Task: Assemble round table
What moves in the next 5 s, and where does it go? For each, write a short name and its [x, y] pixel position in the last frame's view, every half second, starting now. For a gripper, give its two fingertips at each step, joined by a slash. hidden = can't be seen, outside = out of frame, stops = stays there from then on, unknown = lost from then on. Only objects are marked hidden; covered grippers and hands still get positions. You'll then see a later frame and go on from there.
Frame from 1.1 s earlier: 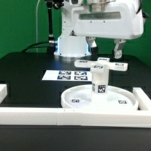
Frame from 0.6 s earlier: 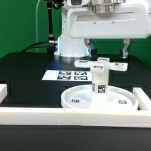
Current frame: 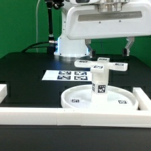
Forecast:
gripper: [96, 57]/[123, 55] [98, 58]/[118, 55] [100, 58]/[113, 55] [109, 58]/[106, 55] [109, 59]/[99, 56] [111, 61]/[93, 57] [110, 65]/[92, 60] [109, 66]/[93, 61] [101, 63]/[97, 61] [98, 62]/[98, 62] [101, 62]/[95, 60]

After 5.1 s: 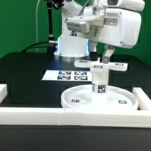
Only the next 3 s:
gripper: [103, 62]/[94, 59] [107, 65]/[92, 59] [109, 68]/[94, 62] [105, 68]/[95, 64] [101, 68]/[93, 64] [97, 67]/[99, 64] [99, 65]/[106, 63]

